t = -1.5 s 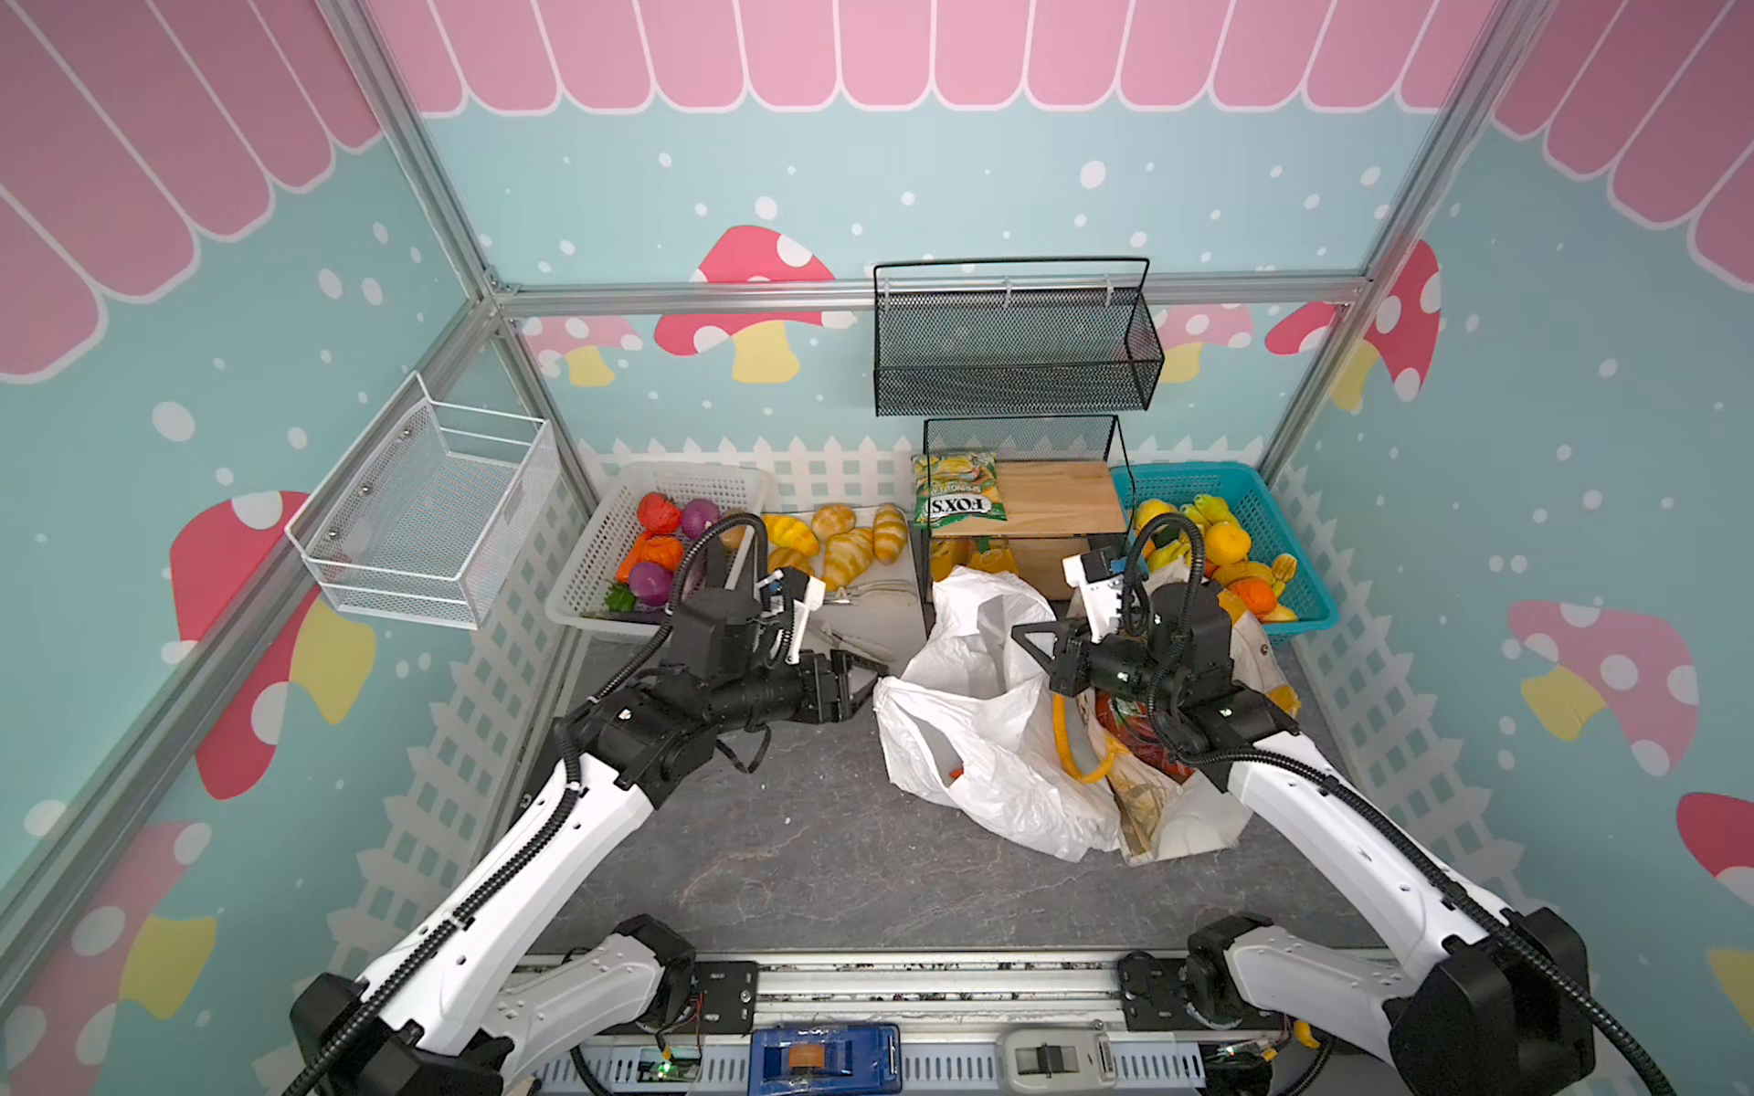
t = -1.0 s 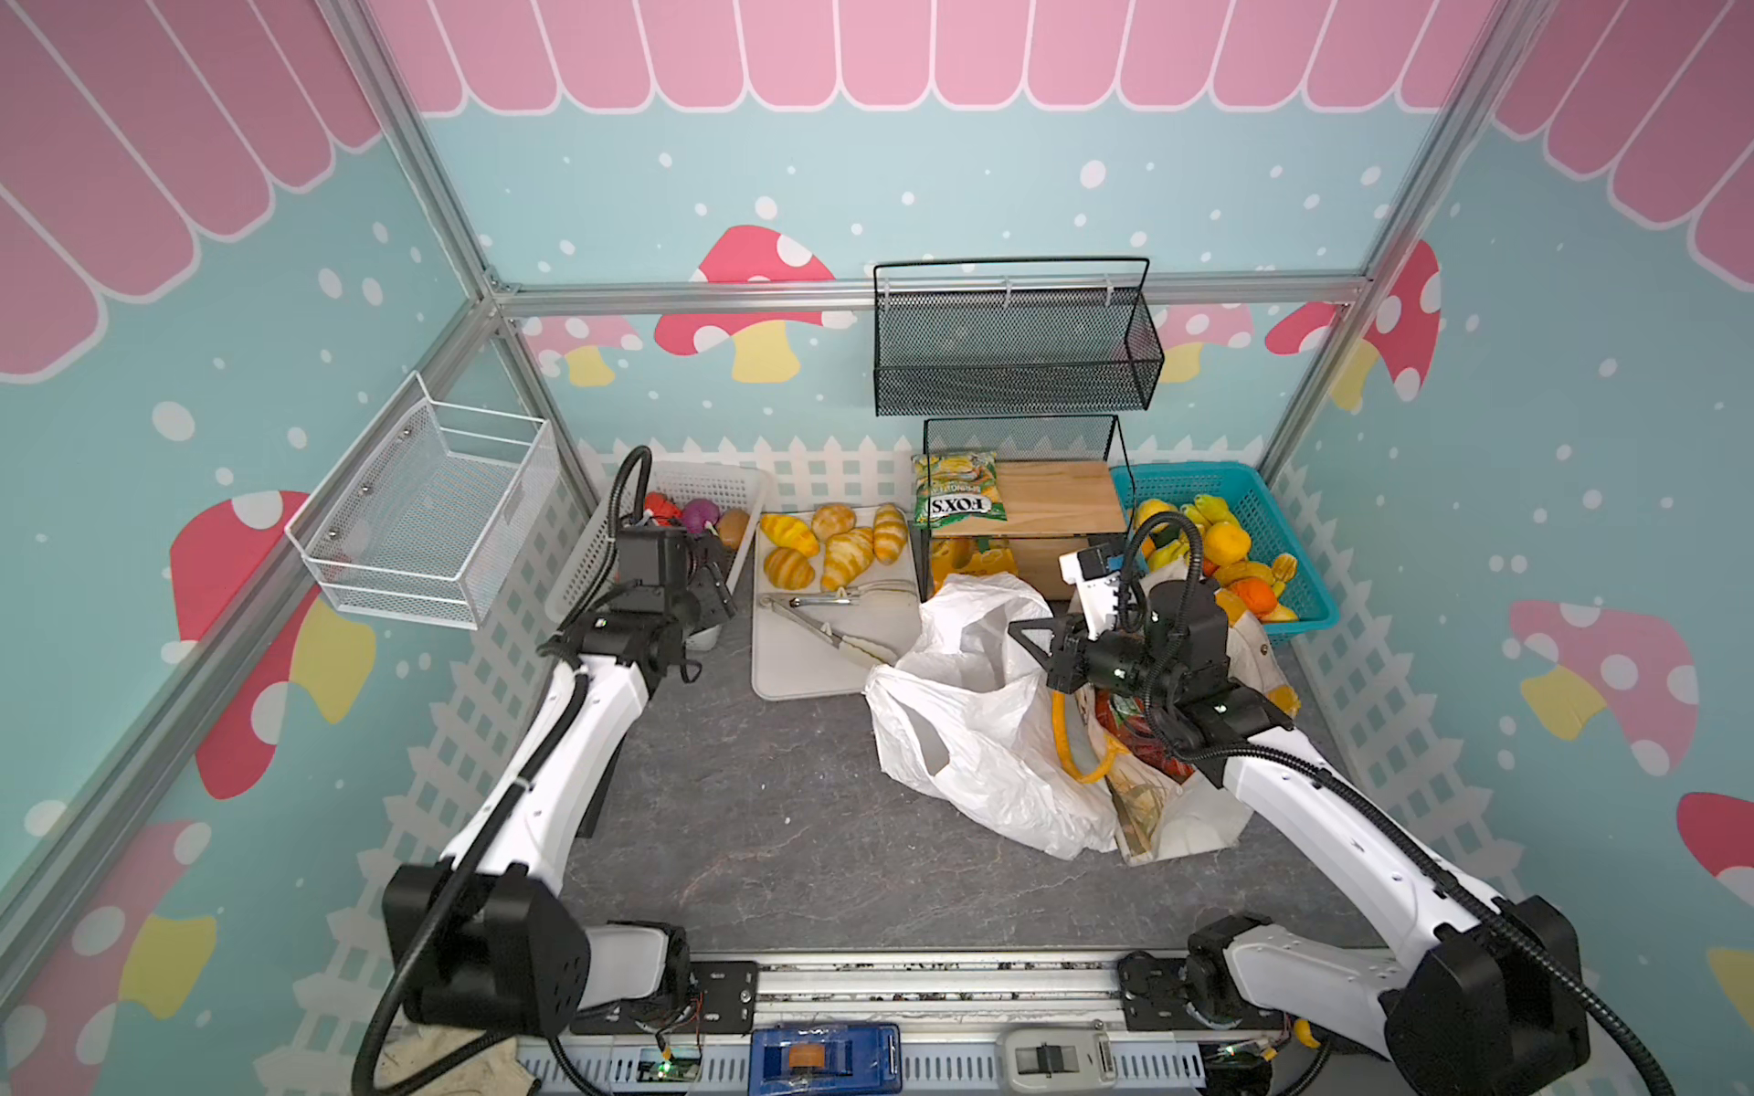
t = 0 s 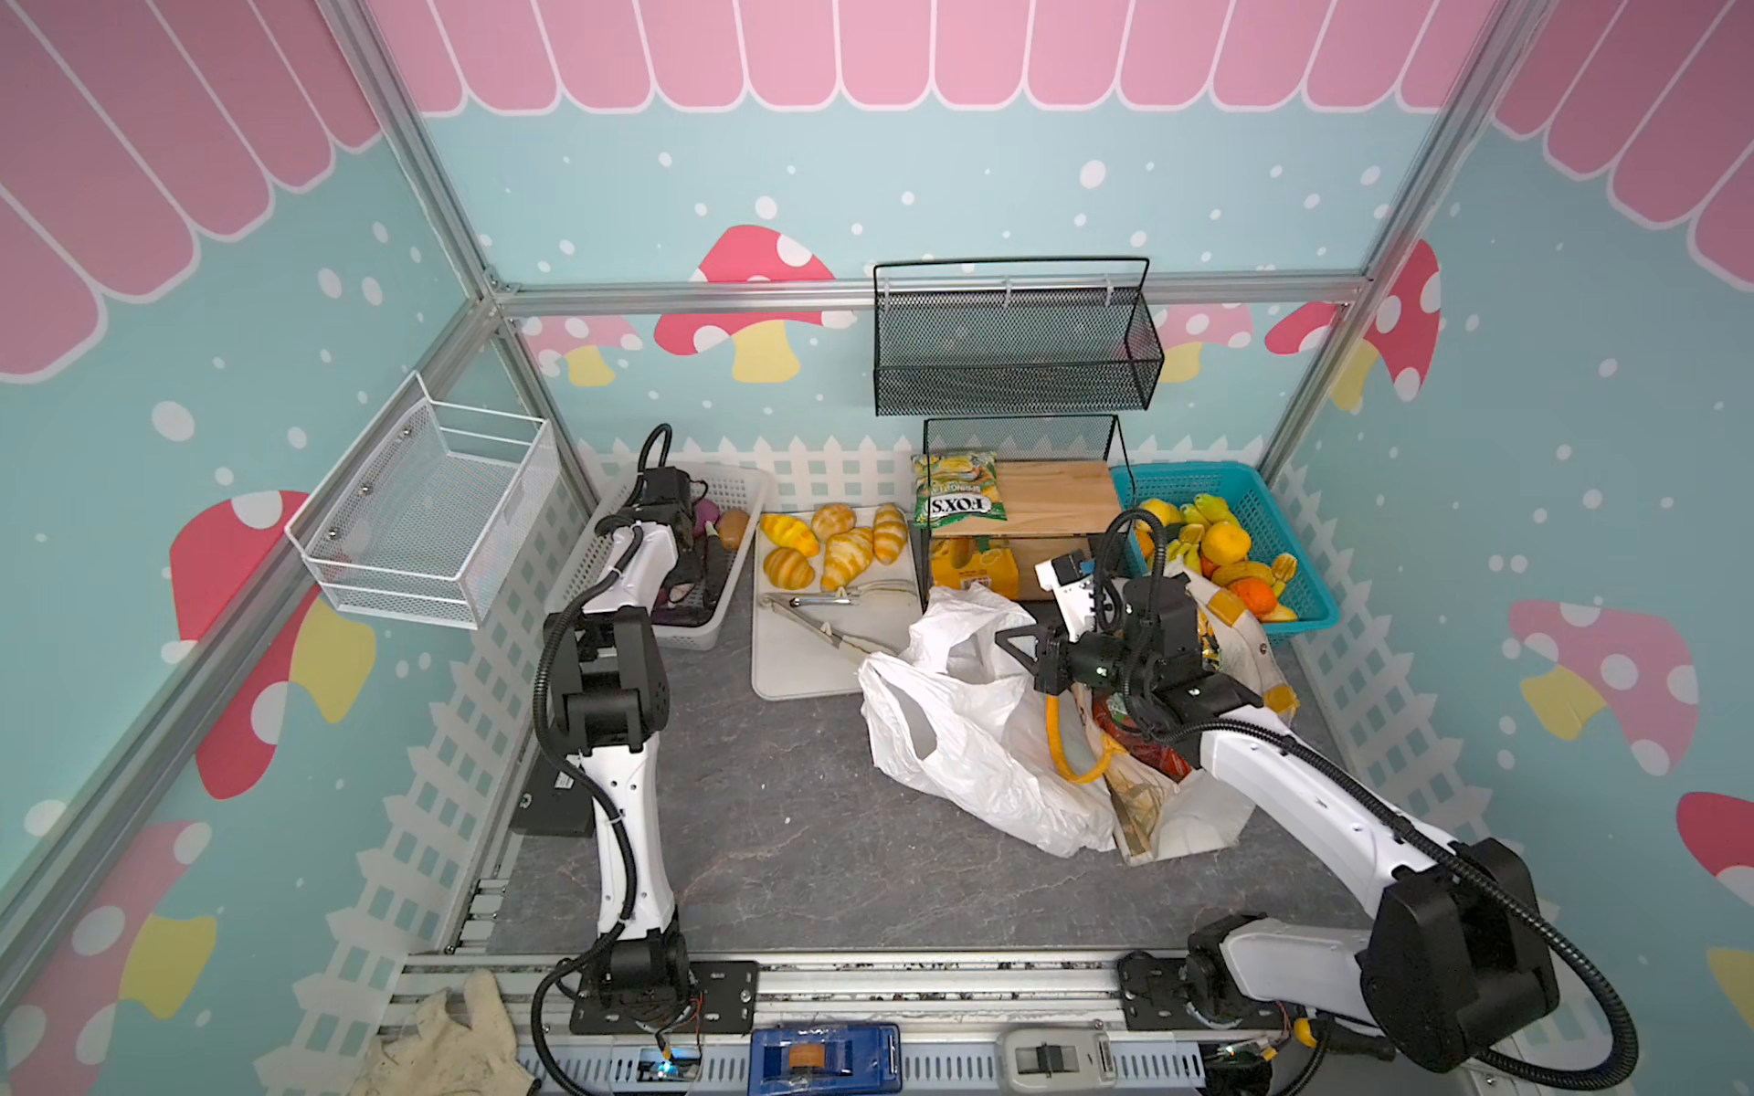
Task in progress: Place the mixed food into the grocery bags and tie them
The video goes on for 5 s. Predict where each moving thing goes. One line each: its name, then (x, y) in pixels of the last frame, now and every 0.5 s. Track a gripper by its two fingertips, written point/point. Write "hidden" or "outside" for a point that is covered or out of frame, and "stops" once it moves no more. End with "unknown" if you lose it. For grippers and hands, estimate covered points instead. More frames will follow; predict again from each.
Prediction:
robot's left gripper: (629, 580)/(675, 573) (625, 584)/(667, 577) (629, 579)/(666, 572) (663, 562)/(704, 551) (818, 660)/(855, 657) (926, 703)/(957, 713) (918, 694)/(957, 701) (871, 671)/(921, 678) (716, 608)/(770, 587) (669, 567)/(710, 550) (645, 548)/(692, 541)

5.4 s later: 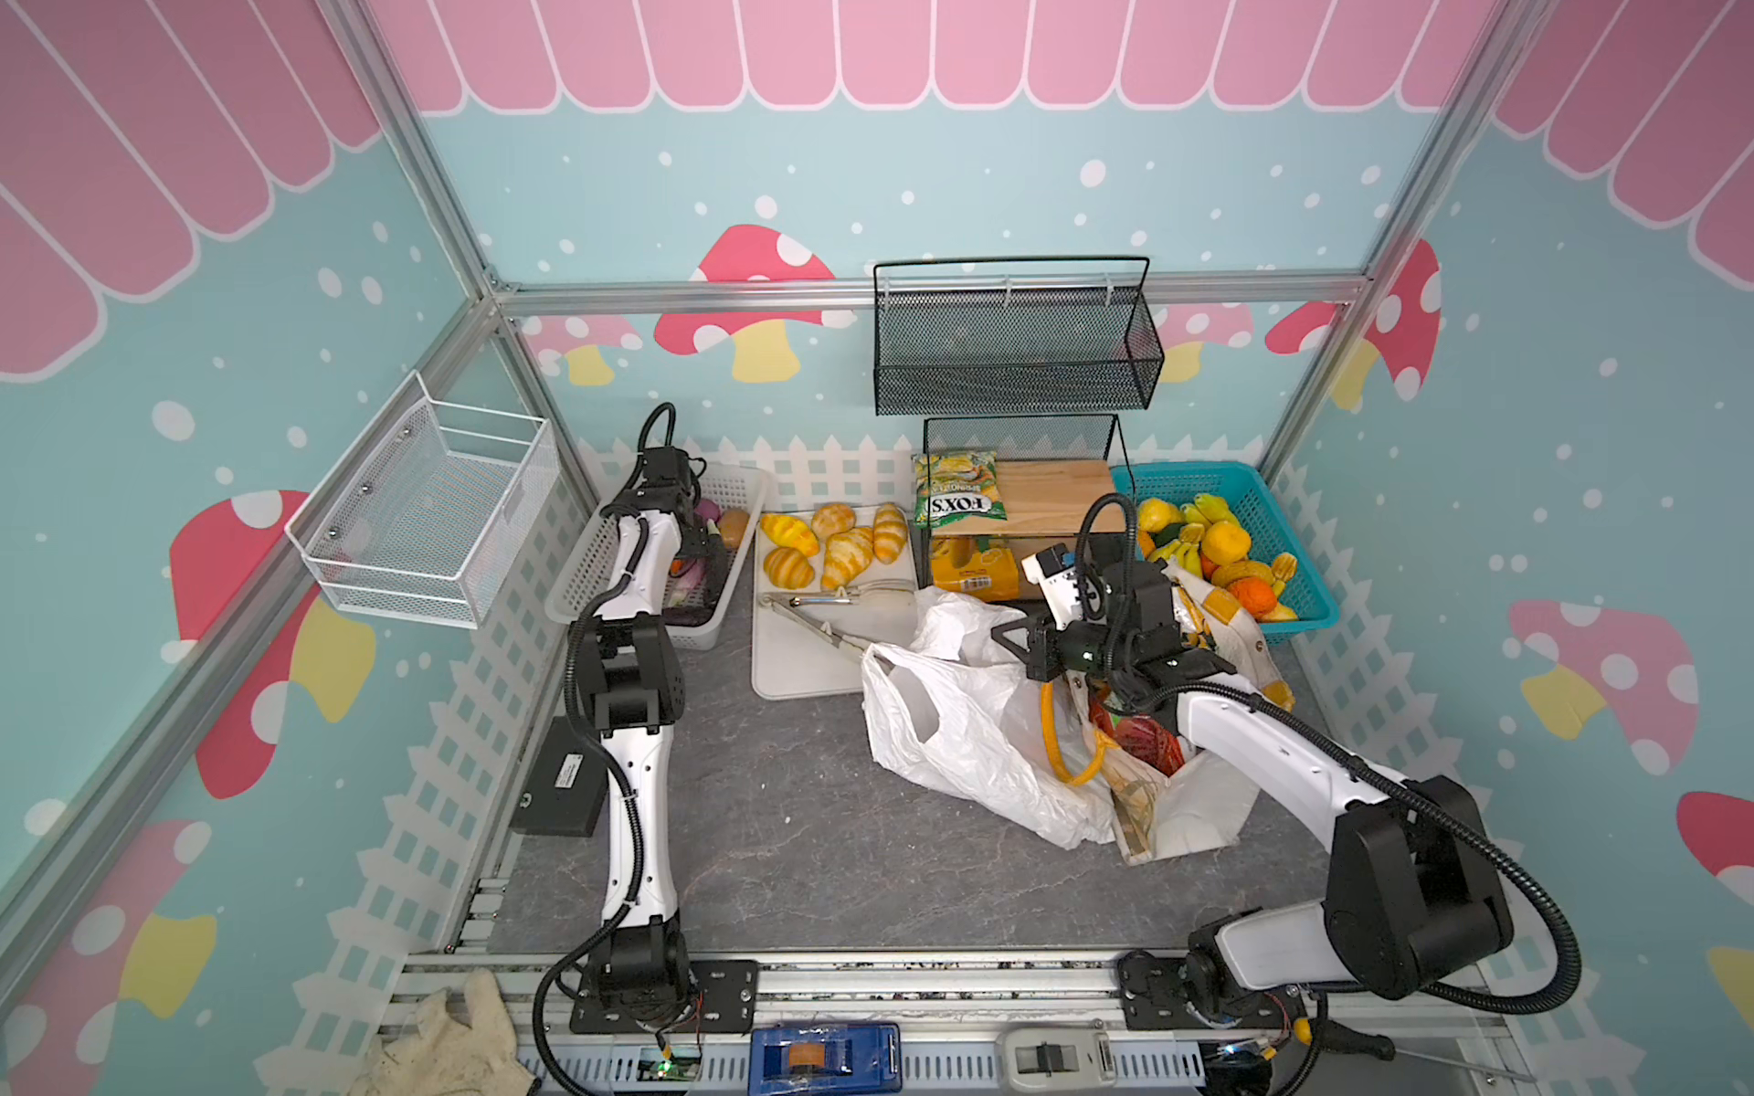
small orange pumpkin: hidden hidden hidden (698, 563) (799, 639) (921, 706) (956, 685) hidden hidden hidden hidden
robot's left gripper: (632, 551)/(682, 545) (632, 553)/(681, 551) (641, 554)/(677, 554) (649, 513)/(687, 510) (743, 618)/(783, 613) (899, 701)/(932, 712) (934, 688)/(969, 698) (911, 681)/(965, 698) (787, 644)/(843, 643) (671, 588)/(727, 572) (663, 567)/(709, 559)

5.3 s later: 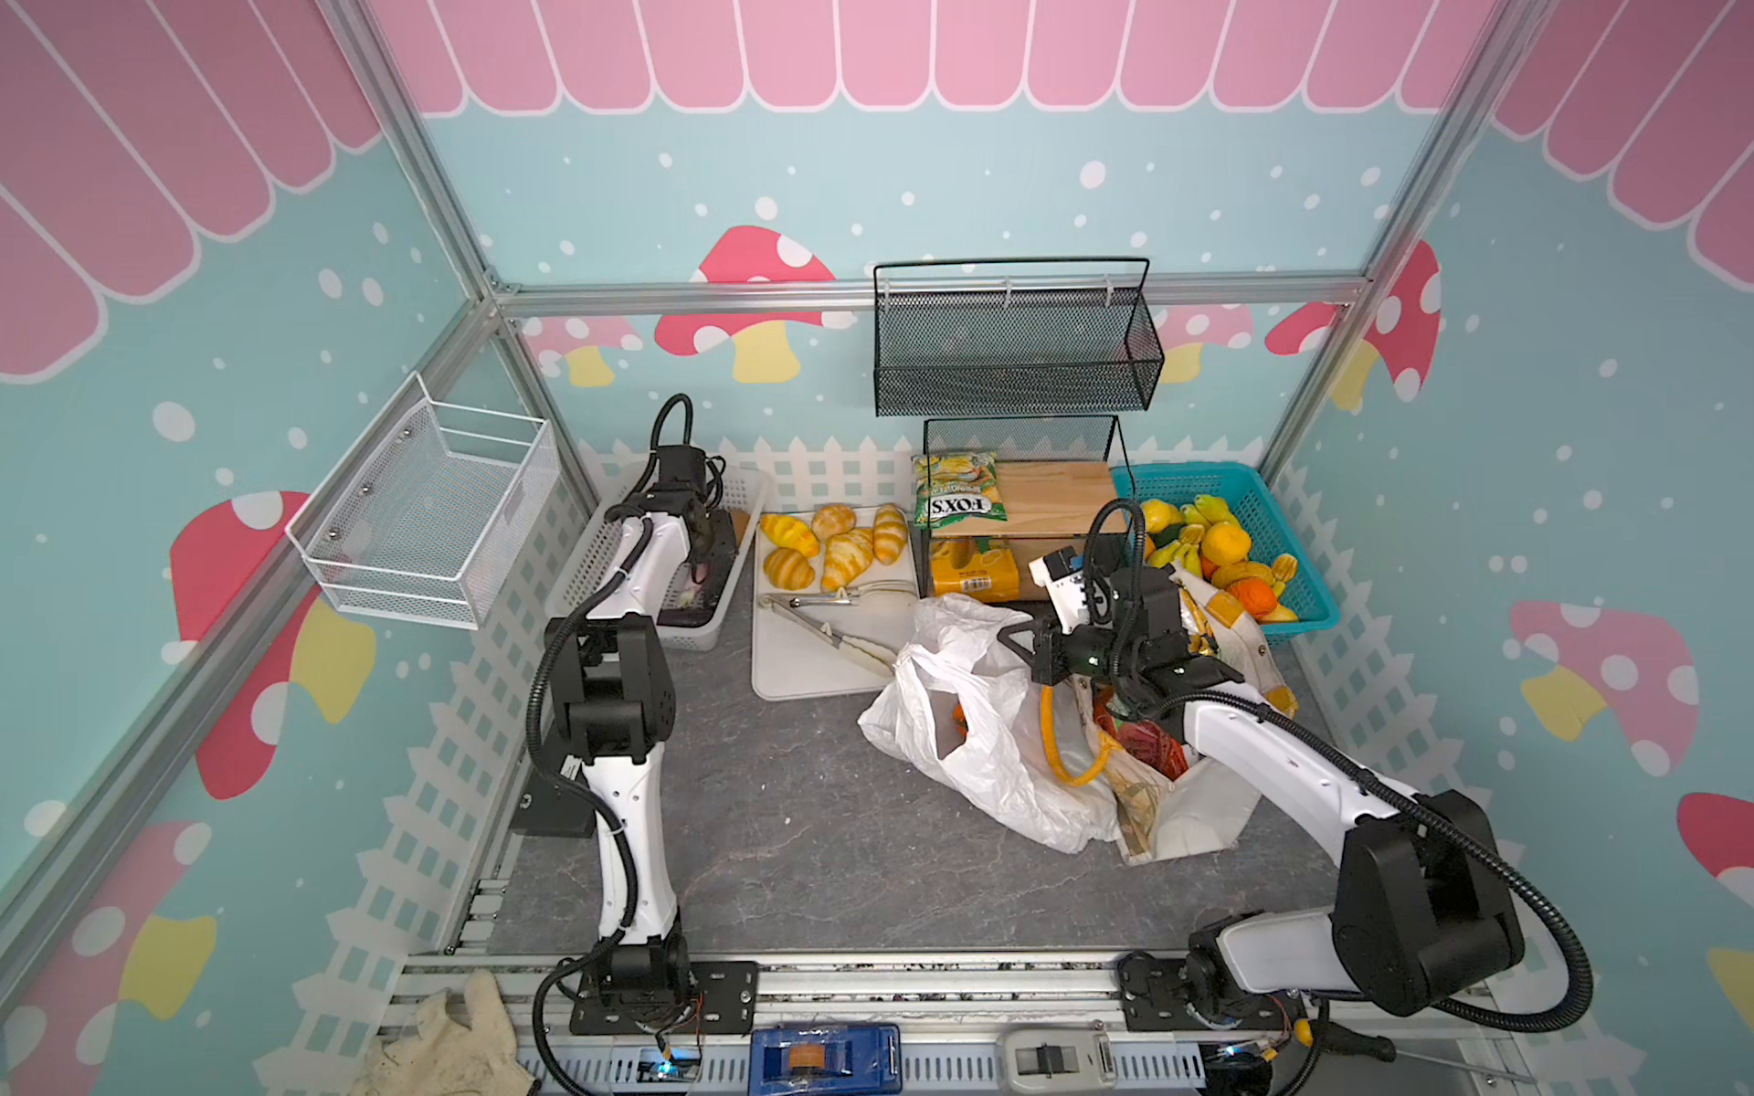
dark eggplant: (715, 570) (715, 570) (715, 570) (714, 567) (729, 571) (757, 581) (816, 620) (884, 674) (937, 729) stops
robot's left gripper: (684, 550)/(723, 541) (704, 524)/(729, 517) (708, 530)/(729, 523) (714, 525)/(722, 523) (693, 468)/(696, 467) (753, 502)/(756, 501) (829, 631)/(831, 631) (907, 622)/(910, 622) (934, 679)/(943, 682) (899, 673)/(937, 686) (855, 702)/(895, 706)

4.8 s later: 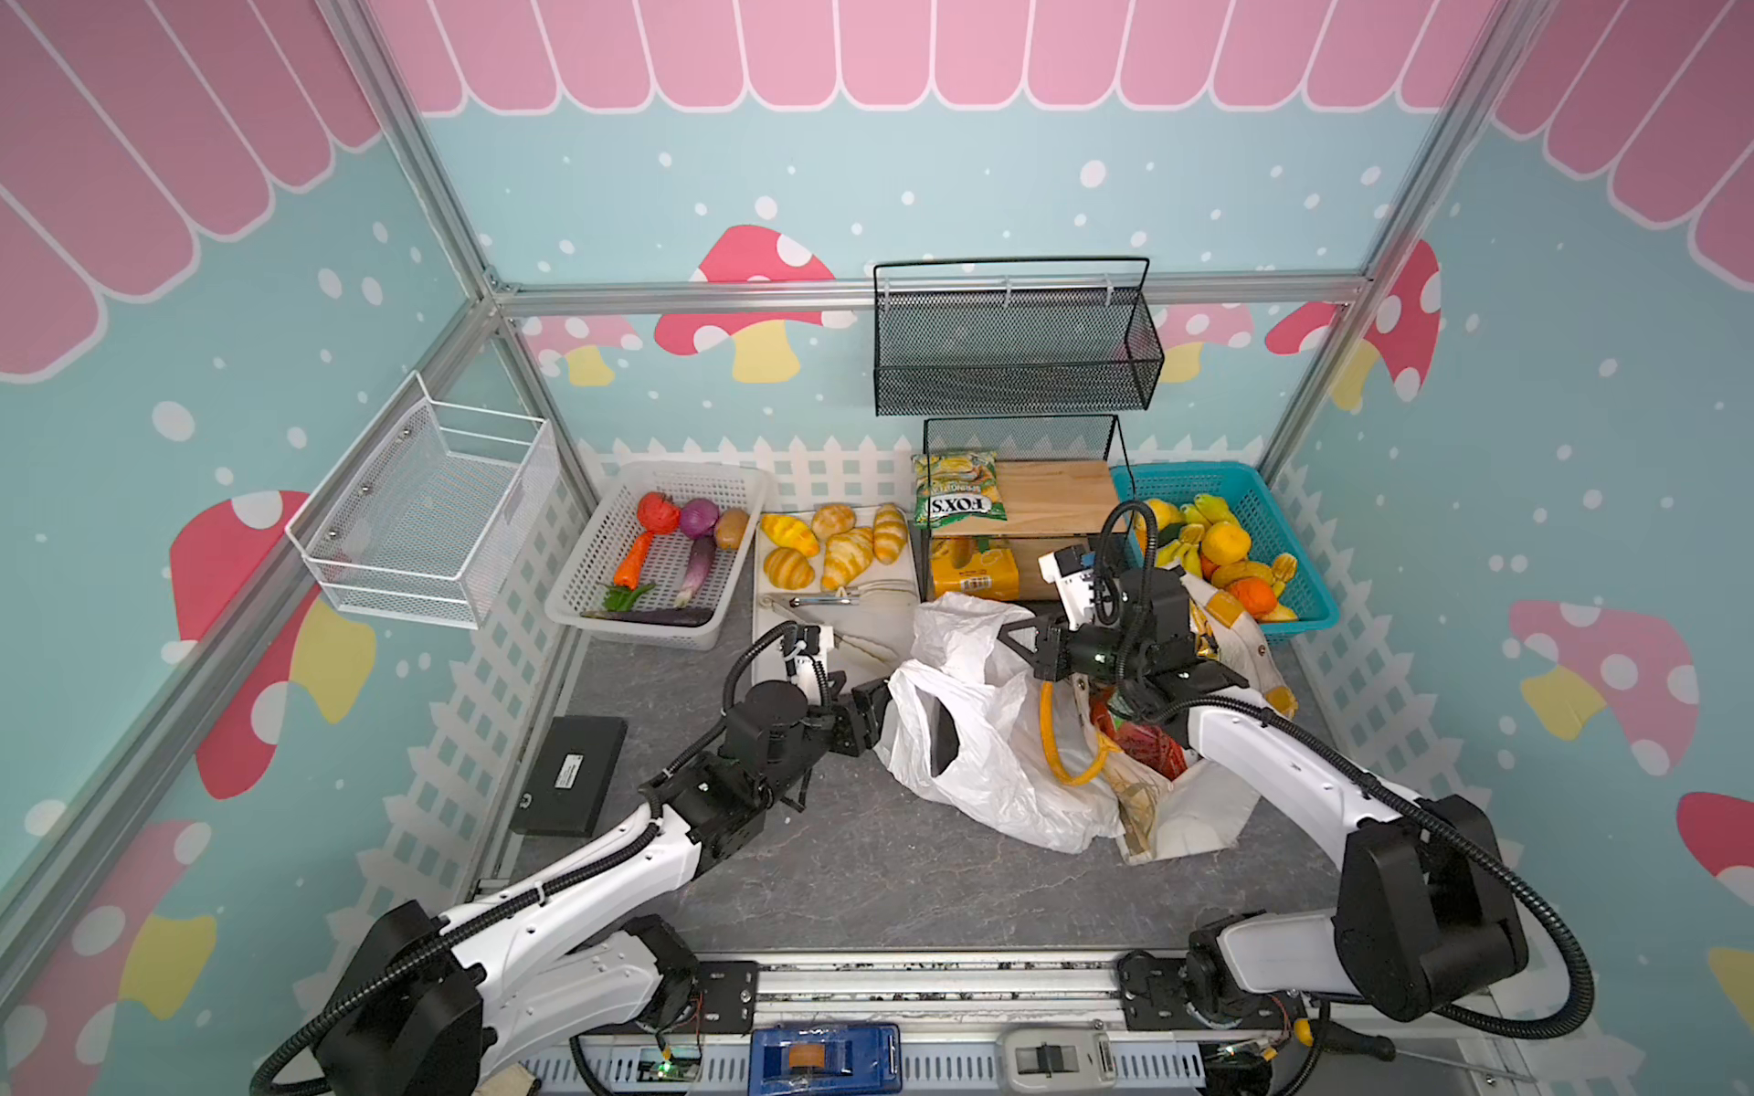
robot's left gripper: (848, 677)/(891, 683) (887, 715)/(900, 715) (938, 699)/(940, 699) (805, 638)/(837, 631) (902, 659)/(936, 691) (987, 640)/(1011, 702) (1026, 641)/(1043, 708) (1042, 646)/(1064, 701) (1002, 627)/(1032, 676) (928, 601)/(963, 660) (1003, 588)/(1018, 665)
robot's right gripper: (1002, 628)/(1003, 628) (1002, 629)/(1003, 629) (1030, 616)/(1031, 616) (1036, 622)/(1037, 621) (1031, 623)/(1031, 622) (1027, 623)/(1027, 623) (1022, 619)/(1022, 619) (1015, 617)/(1016, 617) (973, 603)/(974, 603) stops

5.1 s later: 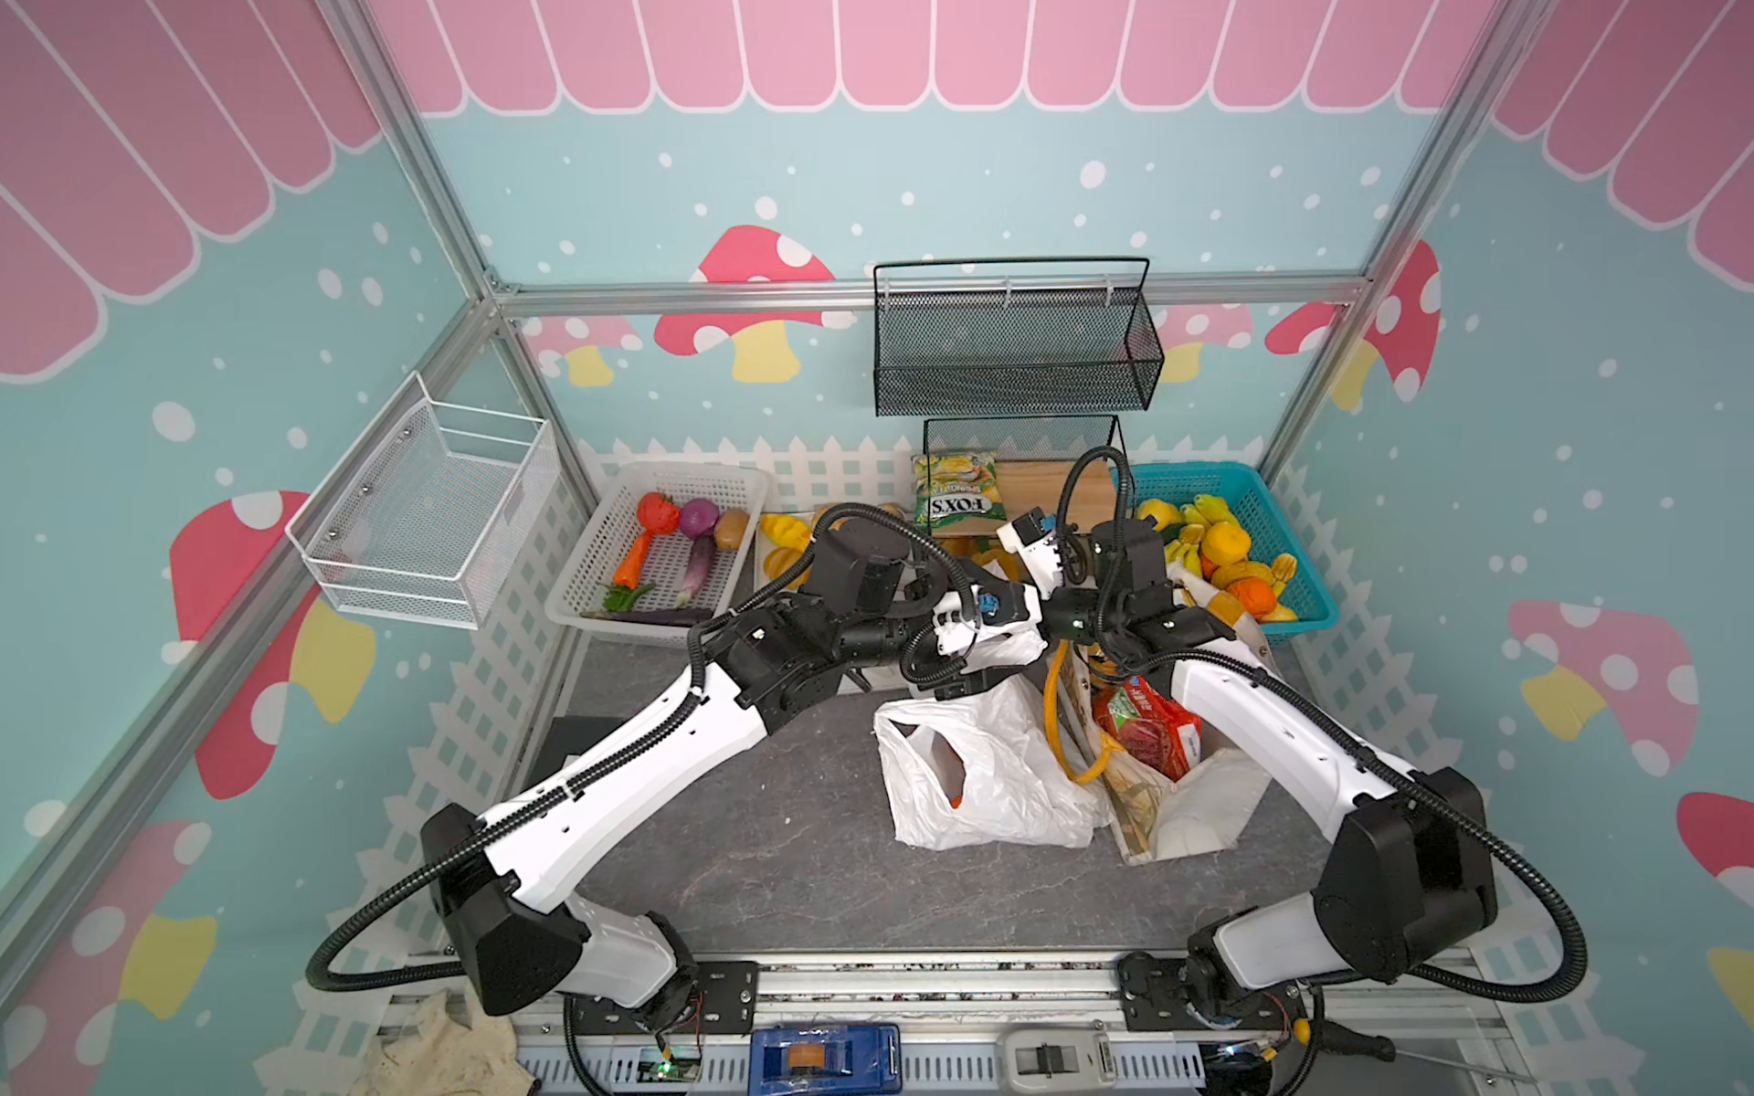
white plastic bag: (984, 726) (970, 724) (940, 707) (916, 712) (911, 717) (918, 701) (952, 675) (937, 696) stops
robot's left gripper: (1011, 591)/(1023, 666) (1030, 620)/(1032, 632) (955, 582)/(956, 582) (949, 585)/(950, 585) (947, 581)/(948, 581) (937, 576)/(938, 576) (874, 554)/(875, 554) (846, 594)/(847, 594) (857, 583)/(857, 583) stops
robot's right gripper: (972, 604)/(973, 604) (970, 603)/(970, 602) (954, 555)/(982, 543) (987, 675)/(1020, 636) (885, 739)/(921, 679) (899, 699)/(907, 689) (1043, 584)/(1044, 583) (1025, 572)/(1026, 572) (1050, 588)/(1076, 568) (968, 641)/(984, 613) (940, 610)/(959, 587)

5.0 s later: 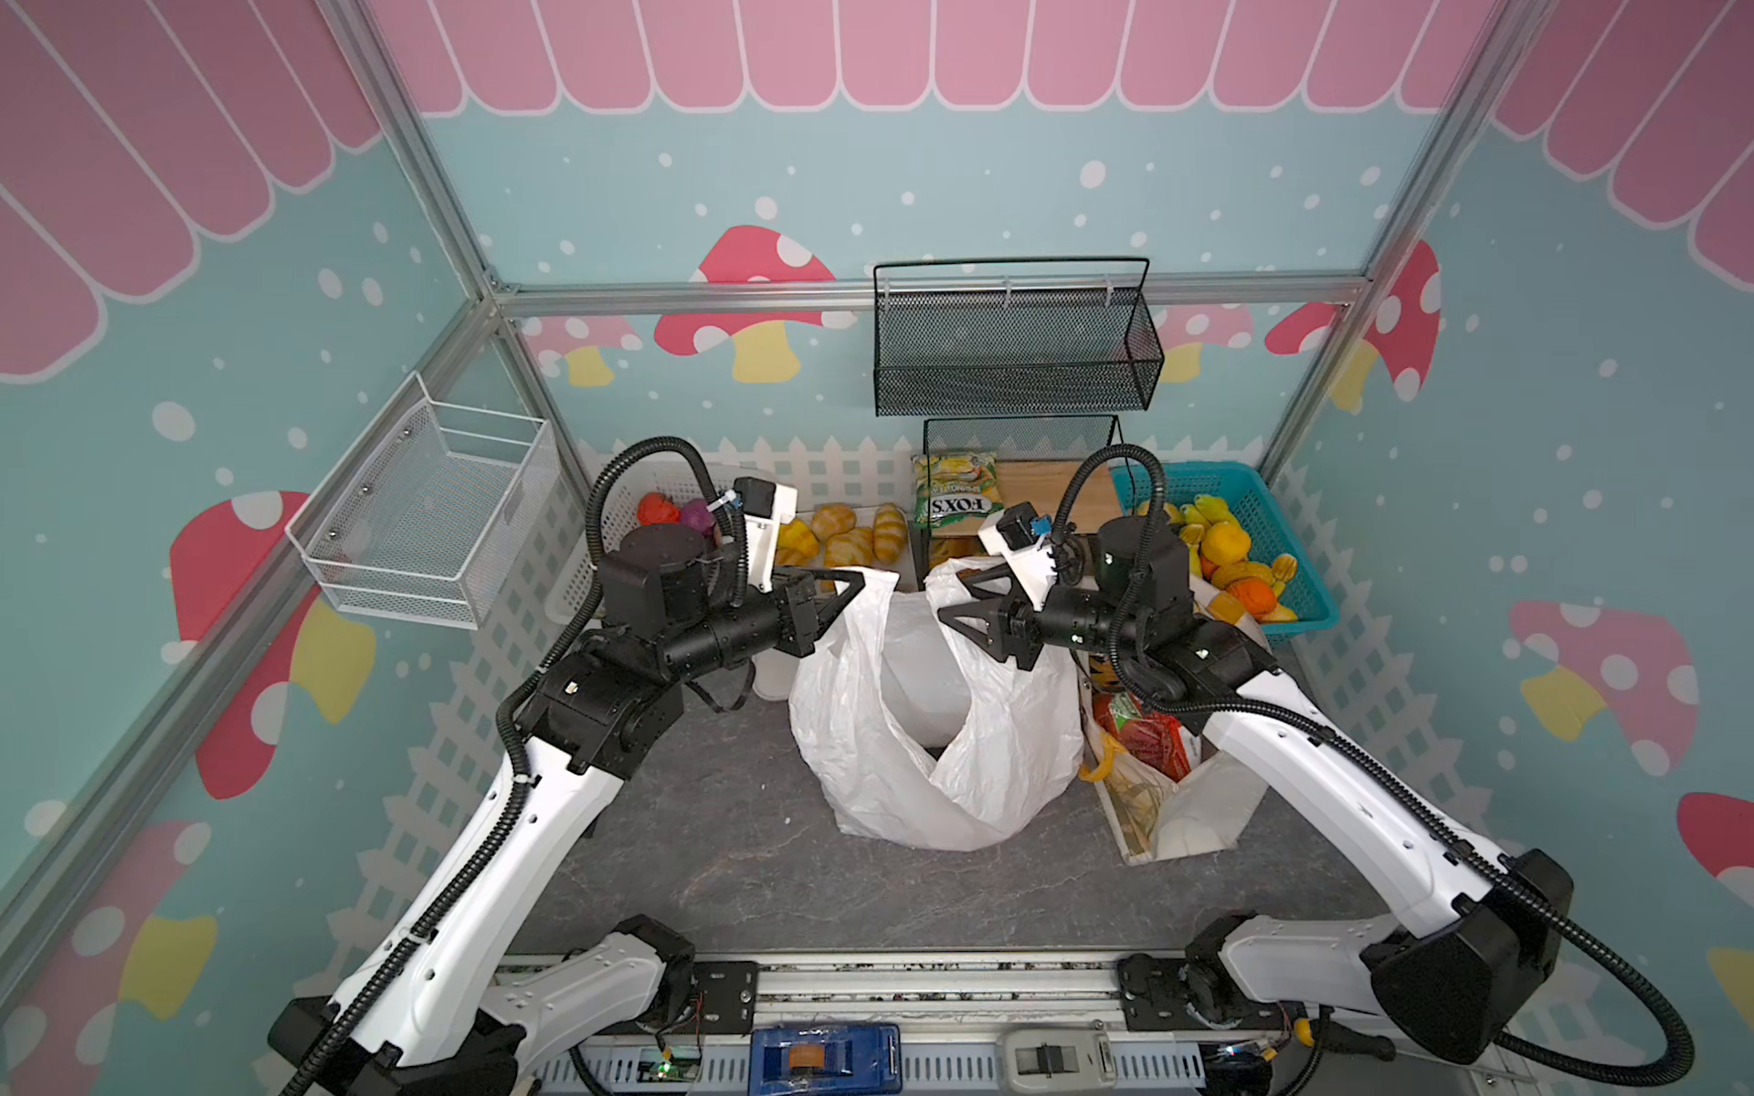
white plastic bag: (935, 710) (935, 699) (923, 667) (916, 658) (911, 660) (913, 660) (914, 664) (916, 670) stops
robot's left gripper: (861, 580)/(861, 580) (853, 573)/(853, 573) (765, 523)/(765, 523) (786, 536)/(786, 536) (789, 537)/(789, 537) (792, 538)/(792, 538) (796, 546)/(796, 545) (825, 571)/(846, 587) (846, 564)/(879, 595) (879, 567)/(880, 568) (872, 564)/(872, 564)
robot's right gripper: (940, 610)/(959, 587) (958, 570)/(959, 570) (1084, 539)/(1084, 538) (1075, 546)/(1097, 538) (970, 580)/(1012, 532) (806, 631)/(844, 572) (820, 608)/(827, 595) (868, 631)/(868, 630) (866, 650)/(866, 649) (868, 657)/(895, 614) (827, 644)/(888, 615)

